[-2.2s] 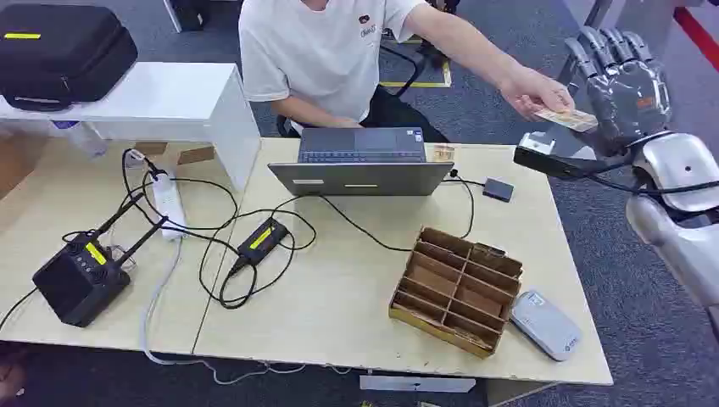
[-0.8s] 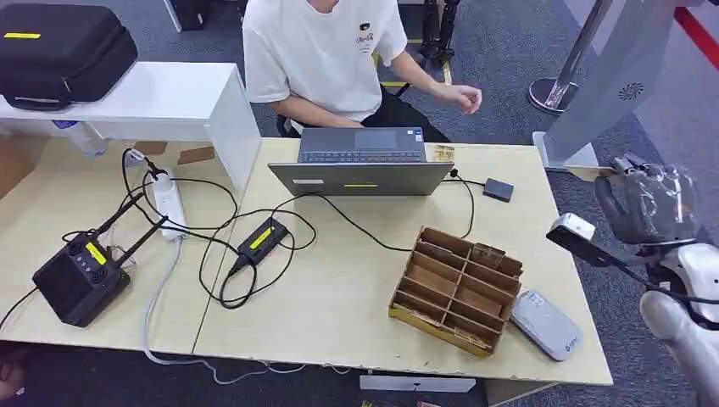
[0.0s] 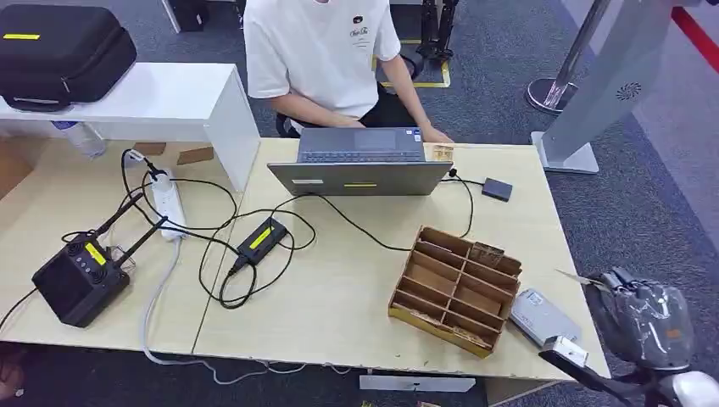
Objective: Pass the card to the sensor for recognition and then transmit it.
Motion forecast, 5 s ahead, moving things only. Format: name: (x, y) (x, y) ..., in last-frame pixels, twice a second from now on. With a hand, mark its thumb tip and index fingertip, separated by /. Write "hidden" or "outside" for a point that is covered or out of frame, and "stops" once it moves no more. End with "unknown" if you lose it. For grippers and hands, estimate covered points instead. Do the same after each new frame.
yellow patterned card: (582, 280) (552, 301) (536, 319) (534, 329) (546, 252) (562, 154) (497, 115) (456, 102) (452, 126) (455, 129) (447, 140)
robot hand: (590, 288)/(595, 277) (557, 308)/(557, 296) (545, 327)/(545, 316) (543, 340)/(544, 327) (553, 262)/(561, 247) (566, 162)/(582, 145) (517, 149)/(521, 103) (486, 161)/(495, 96) (482, 214)/(522, 141) (494, 264)/(540, 195) (508, 352)/(544, 286)
human hand on the right: (433, 142)/(449, 145) (425, 136)/(443, 142) (421, 135)/(442, 142) (424, 135)/(442, 142) (442, 135)/(463, 139) (464, 136)/(488, 135) (458, 102)/(473, 108) (455, 92)/(466, 101) (455, 120)/(471, 126) (457, 121)/(465, 134) (446, 134)/(457, 146)

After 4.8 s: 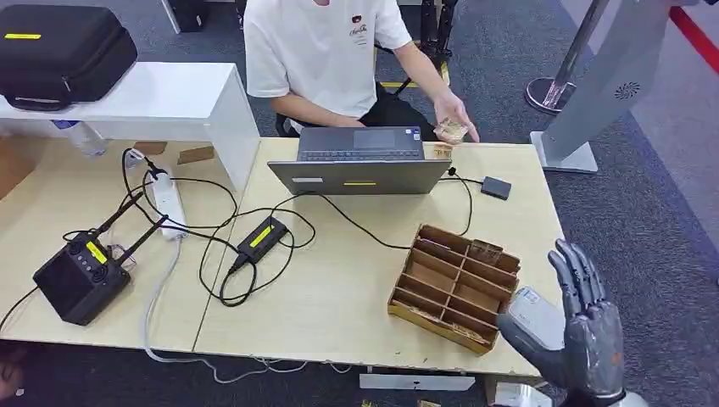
yellow patterned card: (451, 132) (442, 152) stops
robot hand: (501, 318)/(552, 254) (519, 403)/(532, 335) (485, 391)/(501, 327) (452, 379)/(470, 318) (447, 353)/(467, 294) (448, 343)/(469, 283) (455, 356)/(475, 297) (468, 361)/(489, 302) (475, 360)/(499, 302) (475, 357)/(501, 300) (469, 359)/(494, 301)
human hand on the right: (455, 121)/(463, 137) (434, 154)/(449, 159) (441, 140)/(457, 145) (449, 125)/(465, 132) (438, 132)/(455, 137) (430, 141)/(447, 144) (430, 141)/(448, 144) (429, 139)/(447, 143) (425, 136)/(445, 142) stops

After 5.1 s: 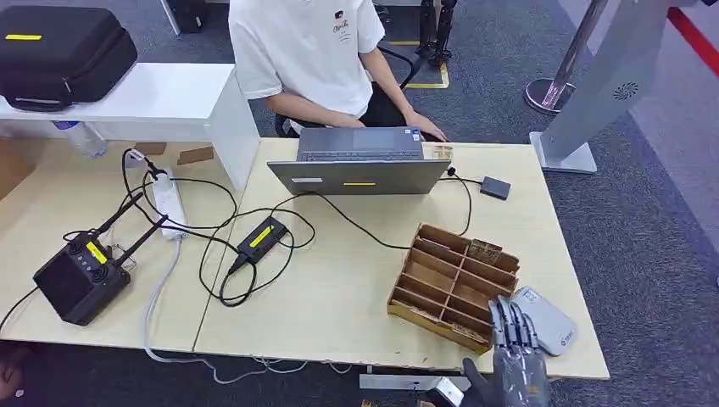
yellow patterned card: (469, 335) (469, 335) (469, 341) (469, 344) (485, 322) (496, 271) (497, 212) (498, 152) (493, 142) (474, 151) (451, 152)
robot hand: (467, 360)/(492, 301) (461, 348)/(475, 307) (461, 342)/(465, 325) (462, 341)/(462, 330) (475, 317)/(477, 308) (486, 268)/(490, 259) (490, 213)/(493, 201) (494, 157)/(497, 143) (495, 148)/(499, 123) (496, 168)/(504, 102) (532, 182)/(541, 116)
human hand on the right: (422, 135)/(443, 142) (422, 135)/(443, 142) (422, 135)/(443, 142) (435, 116)/(450, 124) (447, 118)/(461, 129) (454, 134)/(472, 140) (463, 143)/(483, 138) (471, 152)/(494, 136) (486, 146)/(499, 134) (472, 144)/(483, 143) (451, 150)/(461, 149)

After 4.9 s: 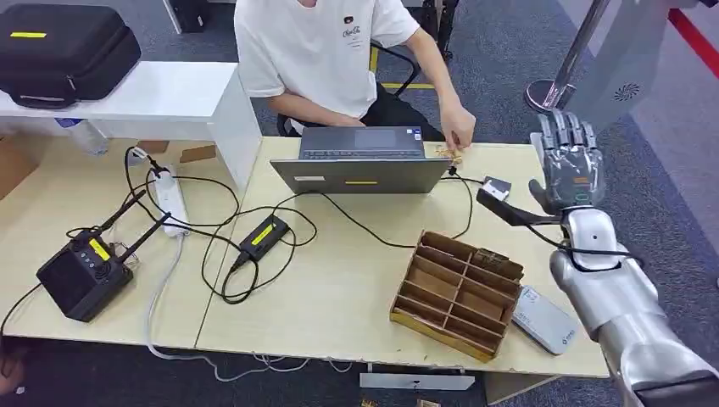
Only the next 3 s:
human hand on the right: (453, 150)/(462, 148) (444, 150)/(458, 152) (435, 151)/(454, 156) (449, 120)/(464, 127) (432, 133)/(447, 138) (424, 138)/(440, 142) (424, 138)/(440, 142)

